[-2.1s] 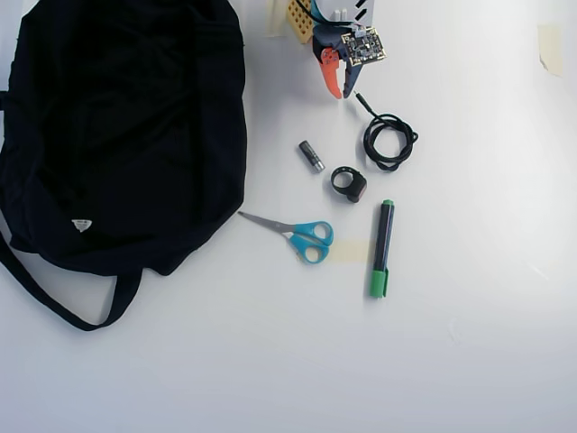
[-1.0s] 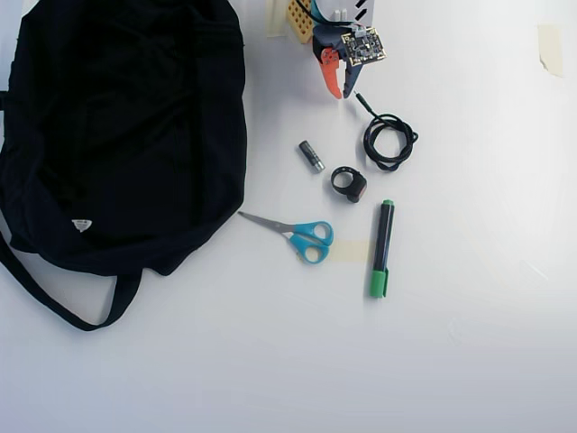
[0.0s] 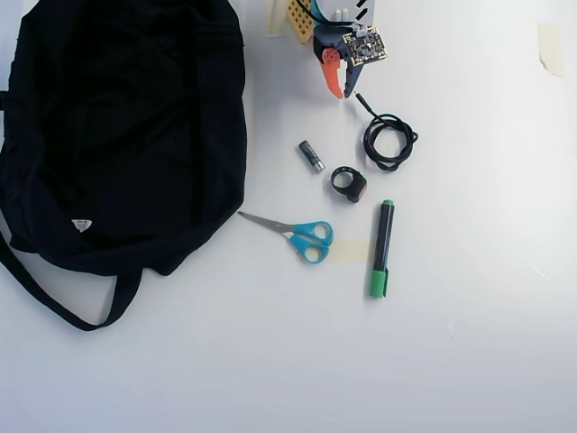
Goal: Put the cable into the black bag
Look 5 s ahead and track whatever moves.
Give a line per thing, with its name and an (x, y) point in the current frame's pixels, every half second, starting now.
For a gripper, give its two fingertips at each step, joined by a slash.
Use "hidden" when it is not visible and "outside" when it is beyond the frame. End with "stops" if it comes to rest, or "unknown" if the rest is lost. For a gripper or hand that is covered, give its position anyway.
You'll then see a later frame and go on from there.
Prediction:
gripper: (346, 102)/(346, 103) (348, 108)/(348, 109) (365, 126)/(365, 126) (408, 144)/(408, 144) (389, 210)/(389, 210) (376, 232)/(376, 232) (372, 234)/(372, 234) (364, 177)/(364, 177) (358, 122)/(358, 122) (354, 110)/(354, 110) (386, 103)/(386, 103)

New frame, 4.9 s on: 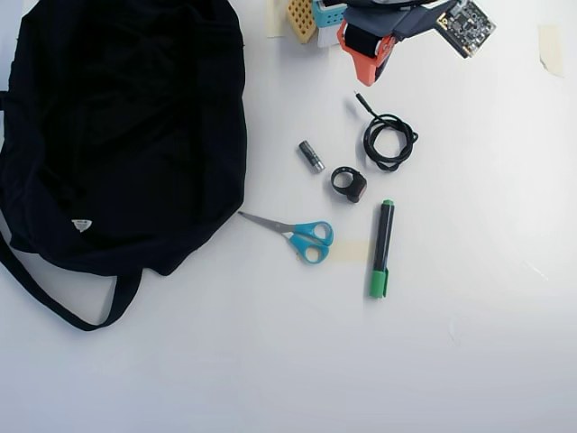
coiled black cable: (388, 138) (388, 138) (388, 138) (388, 138) (388, 138) (388, 138) (389, 138) (397, 138) (407, 130) (415, 109) (395, 89)
gripper: (378, 106)/(378, 106) (408, 108)/(408, 108) (401, 120)/(389, 139) (403, 147)/(390, 166) (397, 153)/(385, 171) (391, 157)/(379, 174) (389, 158)/(383, 166) (390, 157)/(388, 159) (404, 161)/(403, 163) (408, 142)/(407, 144) (380, 114)/(378, 115)

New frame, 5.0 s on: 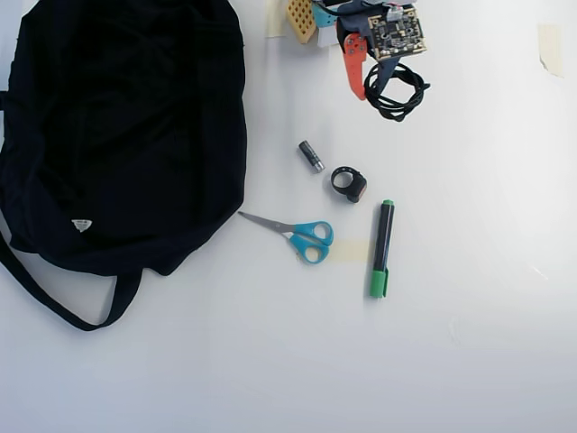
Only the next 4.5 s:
coiled black cable: (395, 89) (275, 98) (117, 67) (101, 85) (95, 93) stops
gripper: (380, 114)/(378, 115) (264, 121)/(261, 120) (99, 61)/(96, 58) (173, 79)/(142, 60) (343, 122)/(343, 122) (350, 116)/(349, 116) (342, 108)/(342, 108) stops

